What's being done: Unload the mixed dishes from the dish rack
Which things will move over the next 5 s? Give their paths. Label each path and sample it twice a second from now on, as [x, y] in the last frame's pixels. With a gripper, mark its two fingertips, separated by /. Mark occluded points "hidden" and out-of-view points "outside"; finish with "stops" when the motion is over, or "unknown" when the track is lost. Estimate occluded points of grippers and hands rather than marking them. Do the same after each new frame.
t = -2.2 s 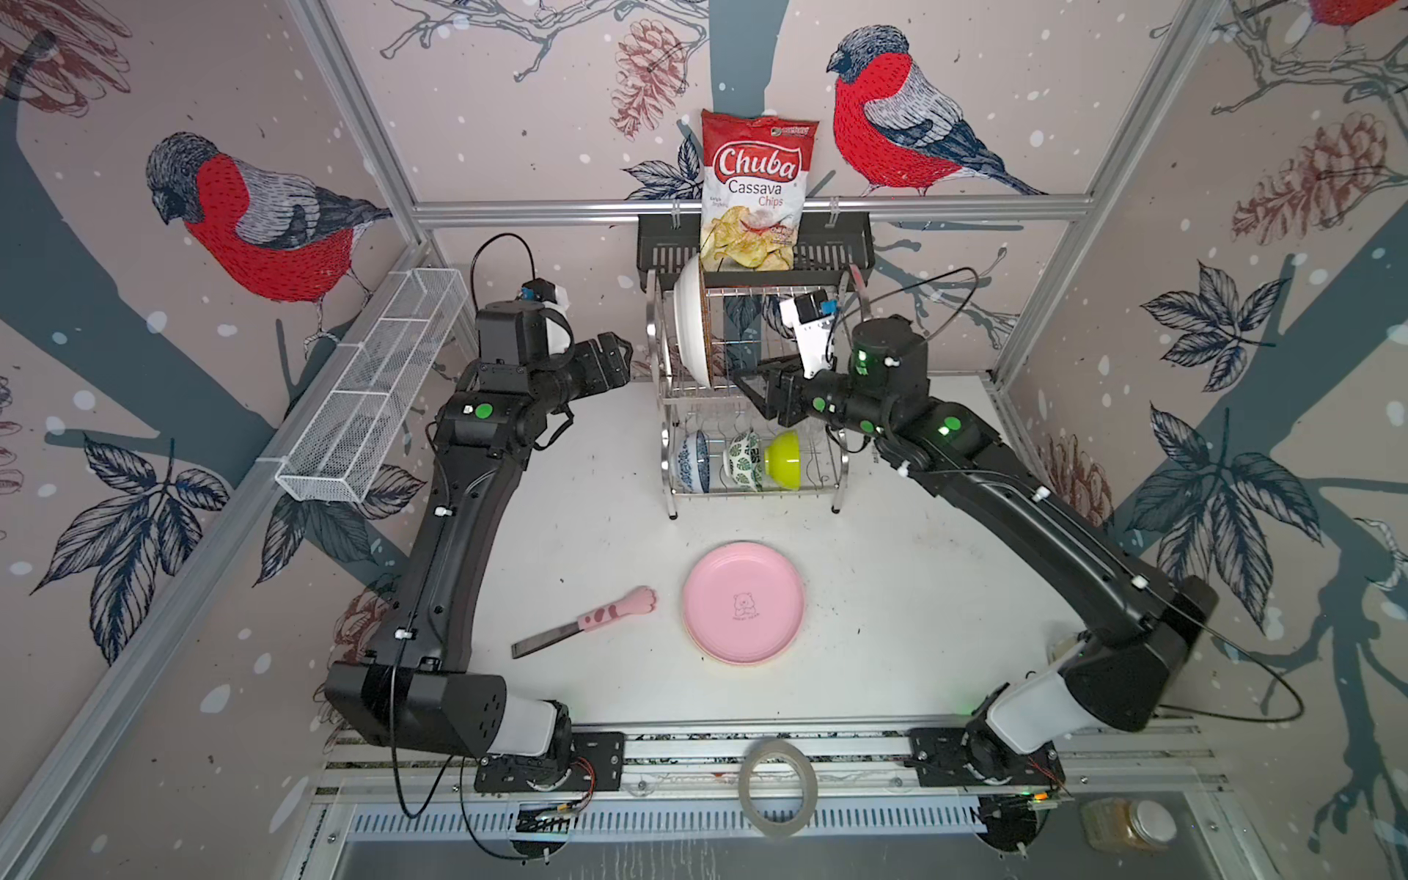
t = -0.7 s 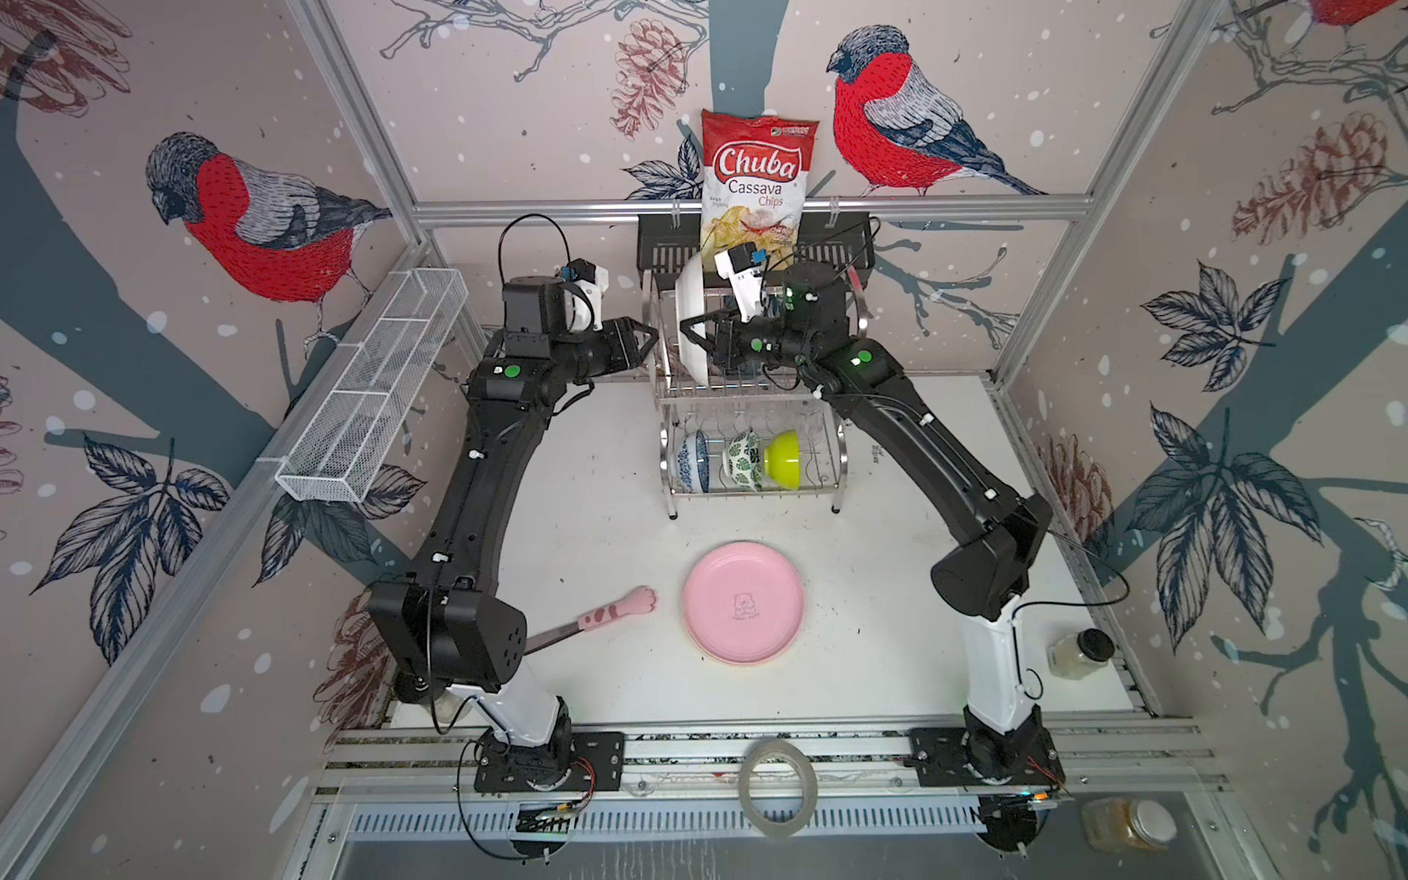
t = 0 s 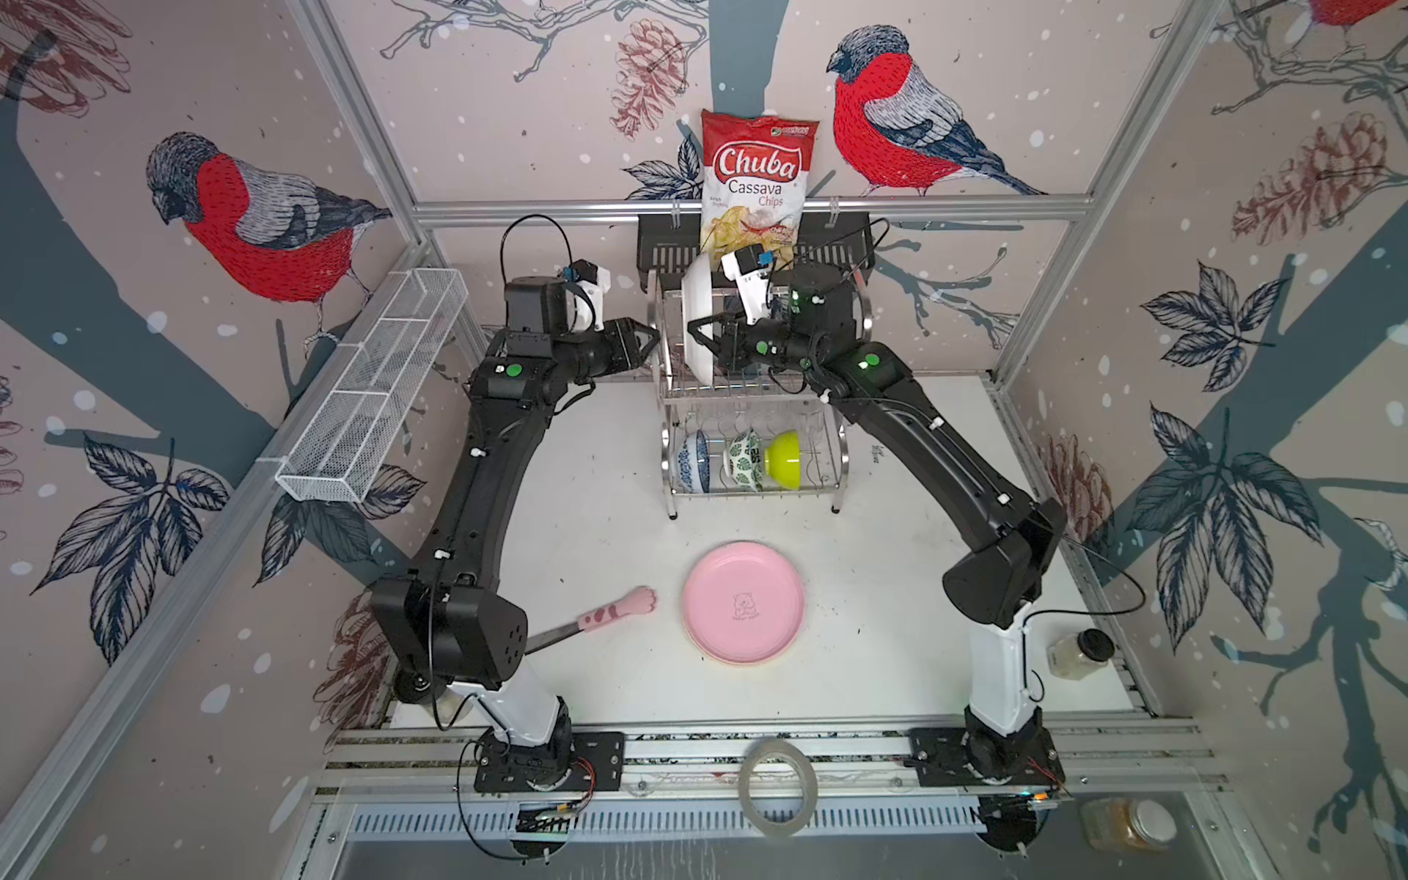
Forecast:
black-and-white patterned plate: [697, 317] [713, 308] [738, 302] [765, 341] [743, 399] [710, 460] [703, 479] [706, 472] [705, 469] [707, 478] [706, 484]
robot's left gripper: [641, 339]/[658, 335] [638, 339]/[656, 334] [630, 334]/[650, 329] [602, 337]/[645, 327] [579, 363]/[634, 350] [588, 412]/[642, 398] [634, 441]/[681, 431] [662, 440]/[672, 438] [656, 436]/[661, 435] [661, 446]/[666, 445] [662, 449]/[667, 448]
robot's right gripper: [686, 328]/[690, 327] [706, 320]/[708, 319] [743, 307]/[745, 306] [783, 346]/[786, 345] [731, 456]/[735, 452] [693, 526]/[697, 520] [680, 537]/[683, 531] [674, 527]/[677, 522] [669, 523]/[673, 514] [634, 539]/[656, 496] [732, 455]/[751, 434]

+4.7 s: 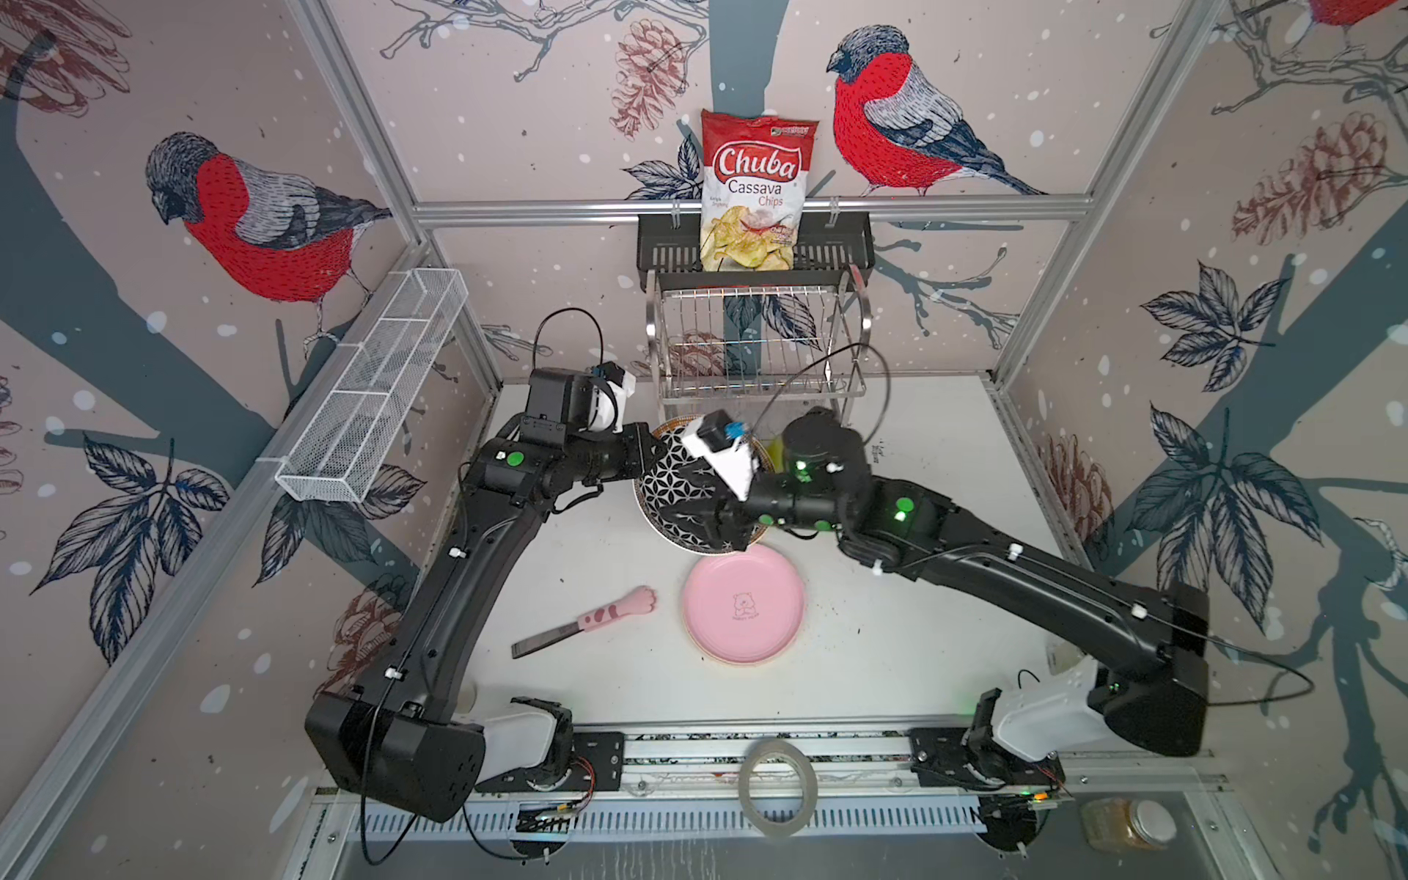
black-and-white patterned plate: [706, 484] [706, 484] [705, 483] [702, 486] [720, 541] [735, 582] [737, 593] stops
robot's left gripper: [661, 449]/[666, 448] [662, 449]/[667, 448] [661, 446]/[666, 446] [657, 456]/[662, 456] [639, 438]/[664, 435] [624, 434]/[649, 429] stops
robot's right gripper: [659, 515]/[677, 477] [753, 446]/[775, 431] [754, 476]/[765, 471] [747, 470]/[750, 469] [771, 529]/[774, 528] [785, 566]/[788, 565] [786, 578]/[790, 577] [784, 580]/[789, 579] [785, 571]/[795, 570] [788, 565]/[790, 564] [787, 578]/[788, 578]

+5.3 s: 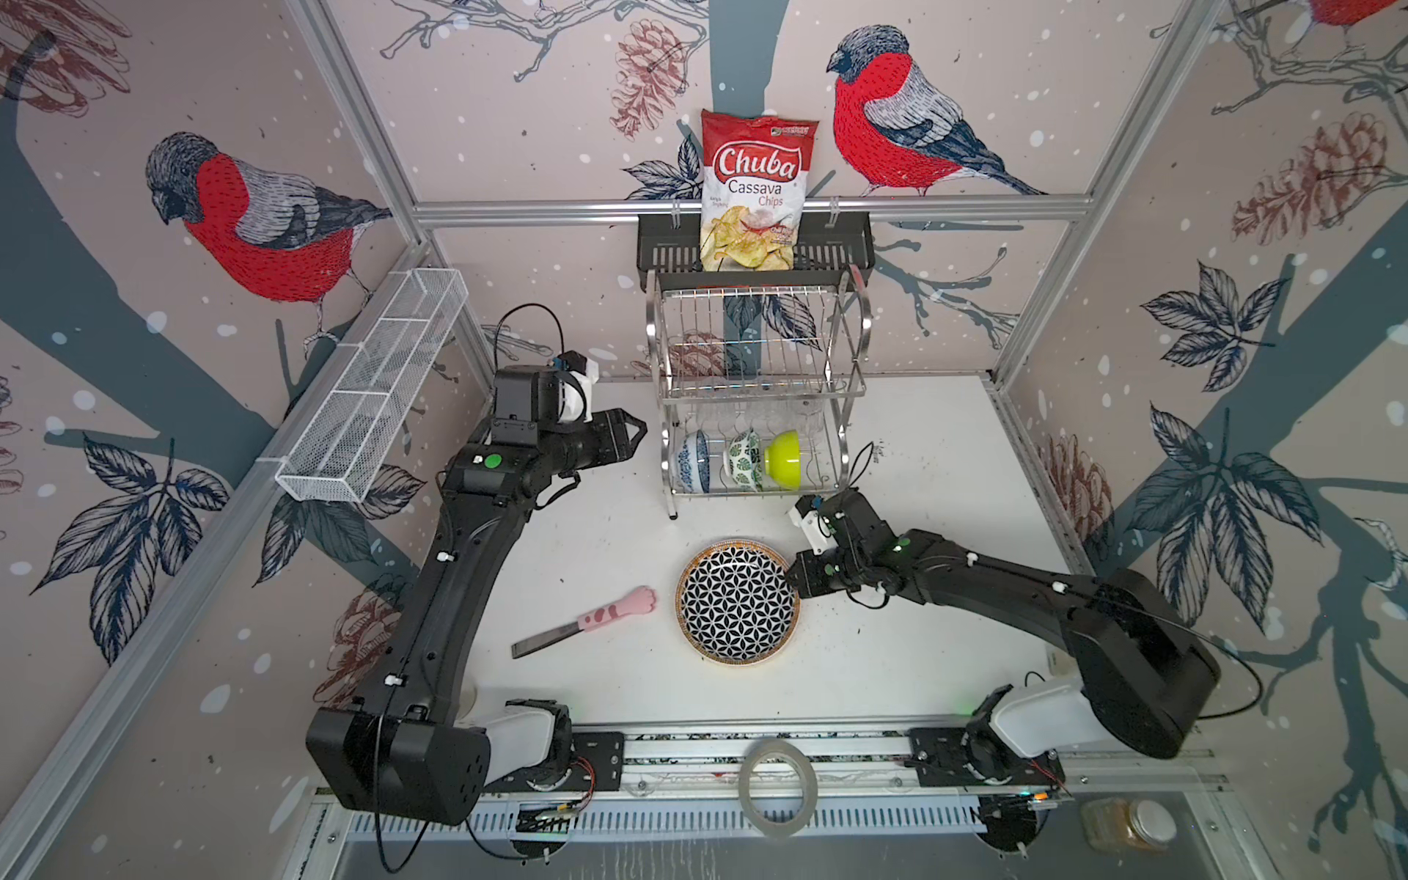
robot's left gripper: [620, 433]/[645, 427] [604, 442]/[637, 435] [613, 449]/[658, 443] [618, 445]/[659, 439] [629, 432]/[665, 426] [645, 419]/[670, 415] stops
robot's right gripper: [786, 579]/[788, 578] [794, 513]/[797, 512] [802, 483]/[814, 481] [796, 467]/[813, 464] [795, 459]/[812, 456] [789, 454]/[804, 452] [781, 452]/[796, 451] [774, 456]/[787, 458] [772, 459]/[782, 462] stops

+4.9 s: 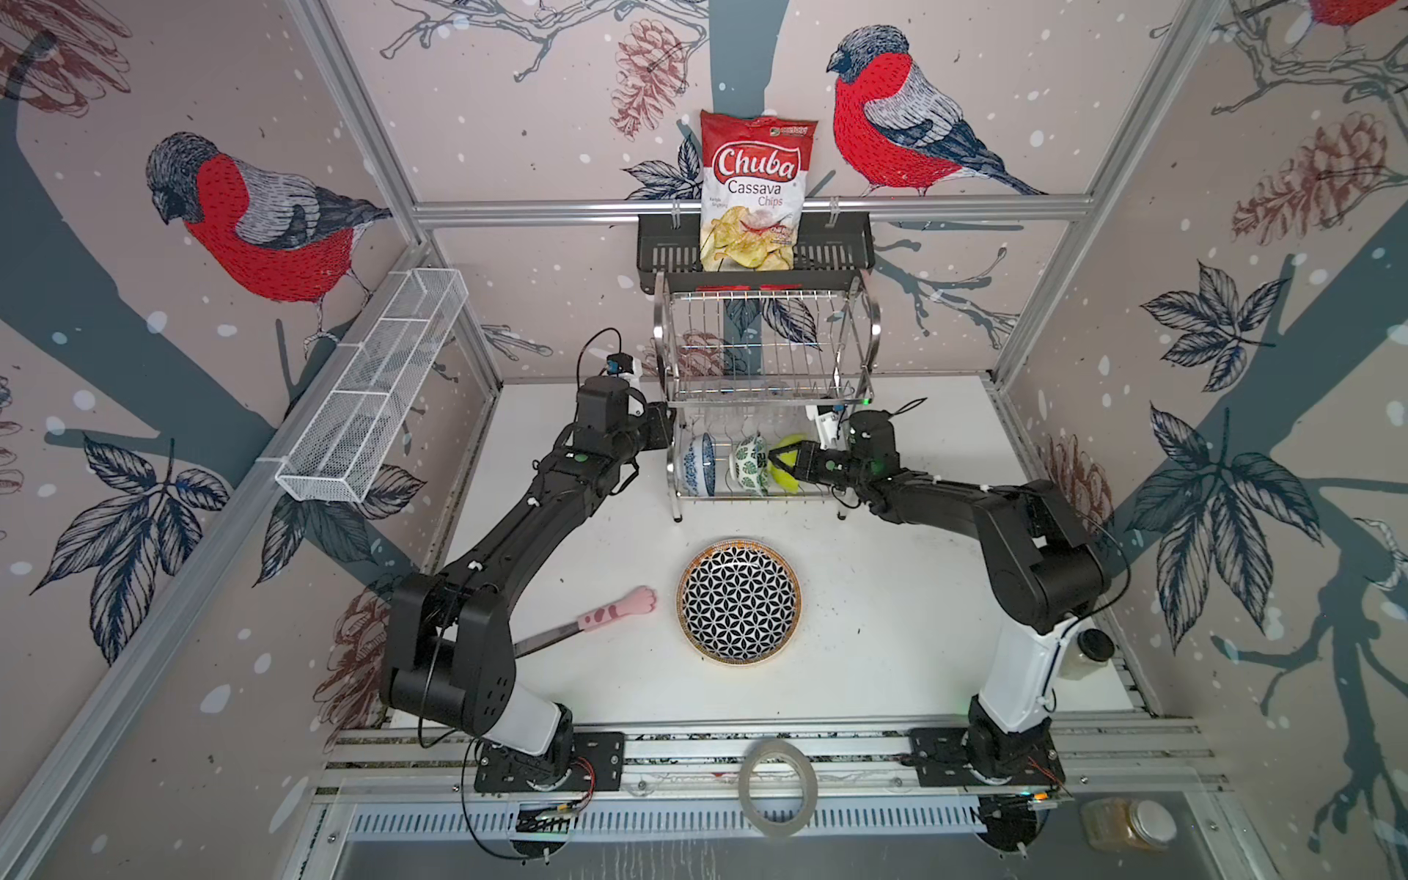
lime green bowl: [788, 462] [785, 459] [783, 458] [789, 468] [792, 474] [791, 495] [799, 526] [807, 550] hidden hidden hidden
robot's left gripper: [653, 412]/[673, 409] [652, 412]/[672, 409] [652, 412]/[673, 410] [645, 418]/[666, 415] [635, 420]/[657, 416] [622, 421]/[647, 417] [610, 438]/[643, 432] [620, 452]/[658, 445] [624, 460]/[662, 453] [637, 456]/[679, 451] [700, 473]/[741, 481]
robot's right gripper: [769, 456]/[774, 458] [766, 453]/[769, 454] [765, 453]/[768, 454] [769, 463]/[772, 464] [773, 466]/[776, 467] [771, 496]/[775, 495] [777, 537]/[783, 535] [797, 589]/[804, 585] [808, 602]/[815, 598] [776, 593]/[782, 587] [734, 633]/[738, 623]

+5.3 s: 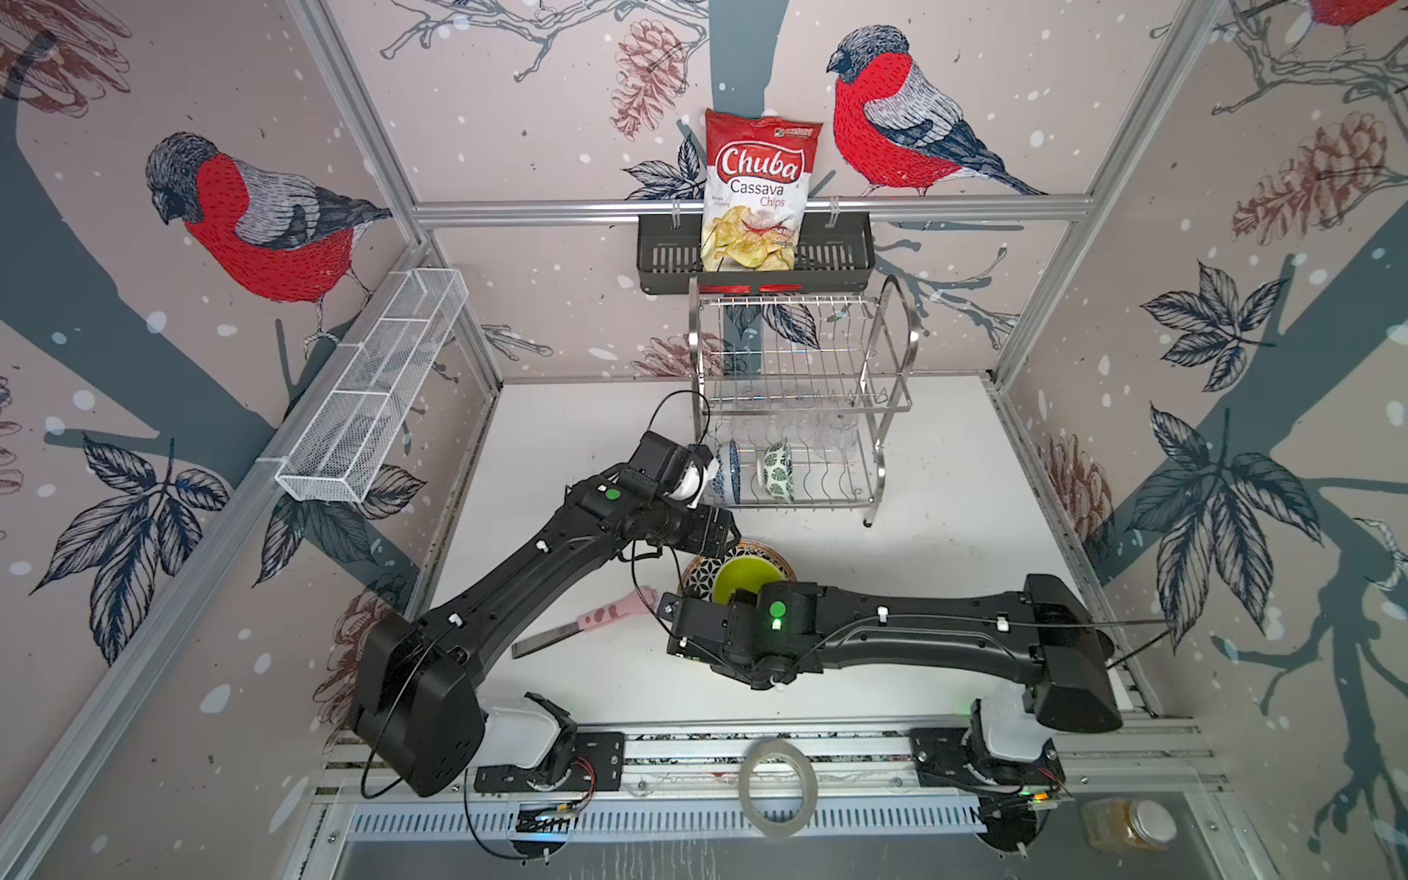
lime green bowl: [748, 587] [739, 590] [724, 594] [706, 590] [711, 574] [714, 570] [716, 573] [718, 567] [718, 558] [714, 567] [762, 566]
robot's left gripper: [698, 529]/[739, 538] [687, 548]/[731, 558] [674, 580]/[717, 590] [685, 585]/[699, 587] [691, 575]/[695, 576] [695, 564]/[700, 565] [699, 567]/[704, 567] [699, 561]/[704, 561] [696, 551]/[701, 551] [685, 559]/[690, 559] [674, 508]/[716, 510]
robot's right gripper: [734, 633]/[737, 623] [726, 636]/[728, 626] [708, 645]/[711, 635] [684, 640]/[686, 630] [693, 617]/[695, 610] [695, 617]/[701, 593] [698, 576]/[719, 545] [730, 526]/[758, 505] [713, 530]/[734, 517] [724, 547]/[729, 544] [787, 554]/[792, 552]

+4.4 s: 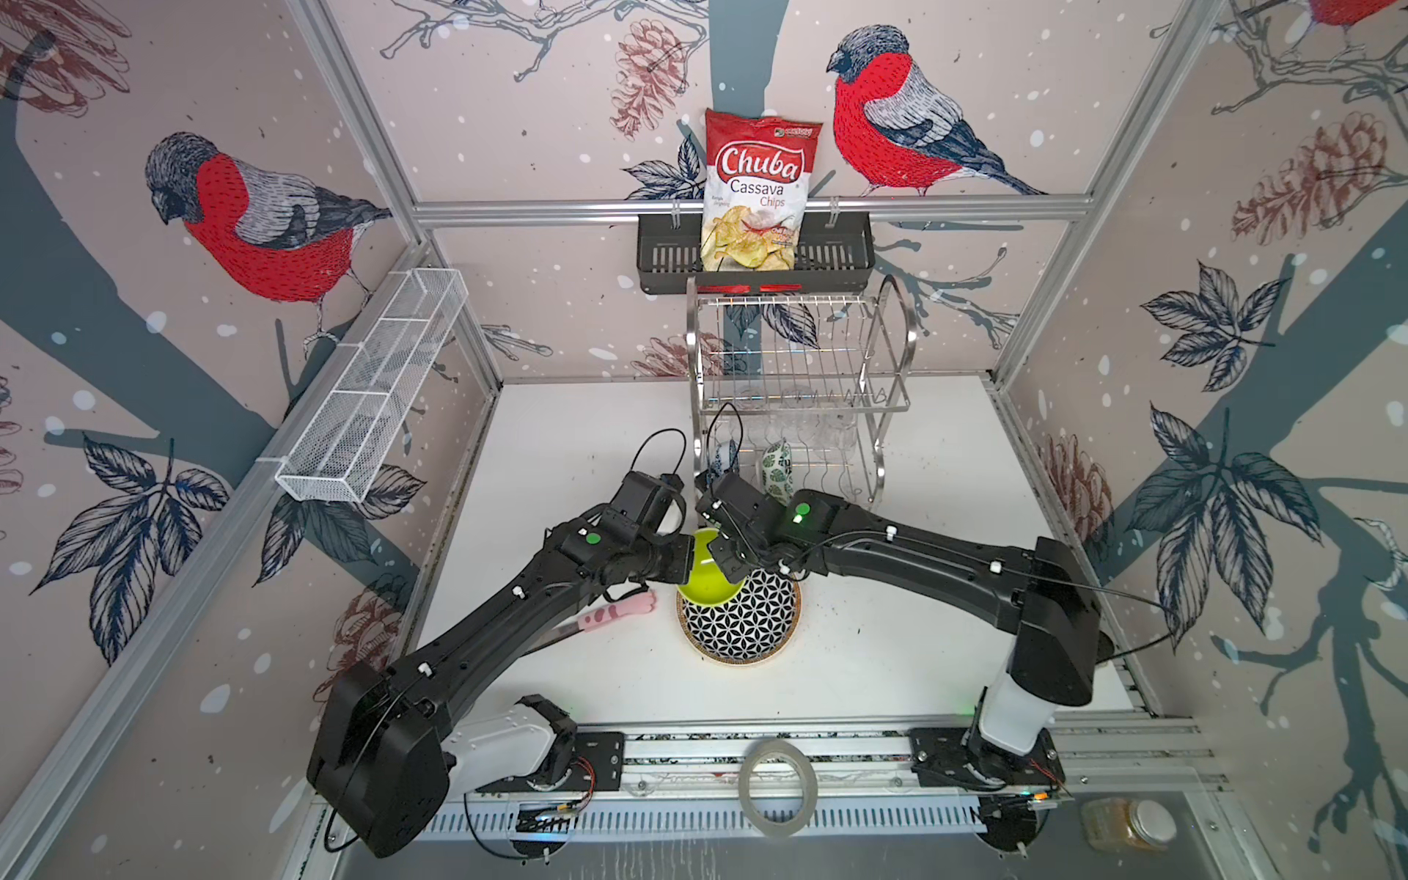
lime green bowl: [708, 568] [737, 563] [854, 580] [854, 594] stops
robot's left gripper: [687, 558]/[692, 559] [677, 525]/[715, 527] [666, 480]/[716, 480] [667, 476]/[717, 475] [662, 479]/[712, 477] [653, 483]/[702, 478] [655, 493]/[695, 486] [674, 477]/[703, 472] [682, 473]/[706, 469] [693, 469]/[704, 467] [697, 467]/[704, 466]
robot's right gripper: [726, 545]/[729, 543] [760, 549]/[765, 547] [880, 580]/[885, 581] [876, 599]/[880, 600] [873, 603]/[877, 604] [867, 564]/[893, 570] [832, 502]/[852, 502] [781, 481]/[793, 478] [775, 470]/[788, 466] [779, 468]/[797, 462] [767, 464]/[780, 461]

